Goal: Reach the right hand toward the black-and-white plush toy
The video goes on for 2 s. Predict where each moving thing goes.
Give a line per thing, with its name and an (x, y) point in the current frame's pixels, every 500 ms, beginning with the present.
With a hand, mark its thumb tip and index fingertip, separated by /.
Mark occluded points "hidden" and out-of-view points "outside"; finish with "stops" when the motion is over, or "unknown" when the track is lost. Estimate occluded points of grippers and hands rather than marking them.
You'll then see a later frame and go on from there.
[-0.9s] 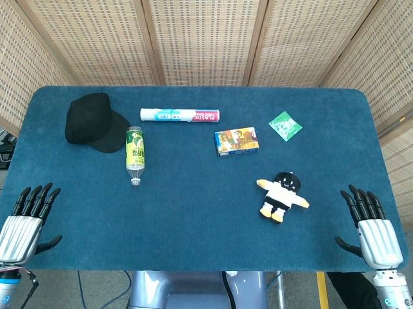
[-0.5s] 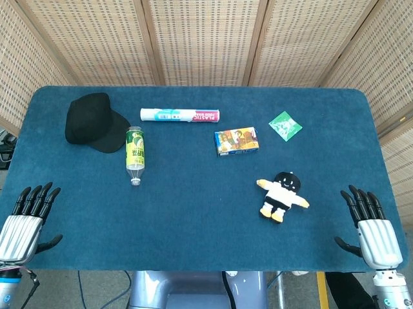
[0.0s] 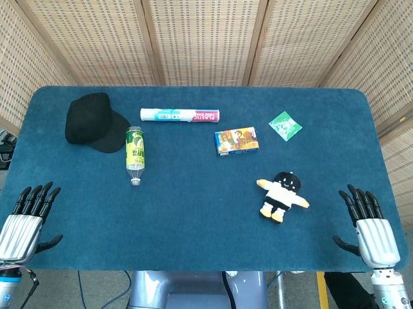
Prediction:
right hand: (334, 238)/(339, 191) (320, 223)/(321, 194) (312, 217)/(314, 194) (305, 213)/(309, 194) (304, 211)/(307, 194)

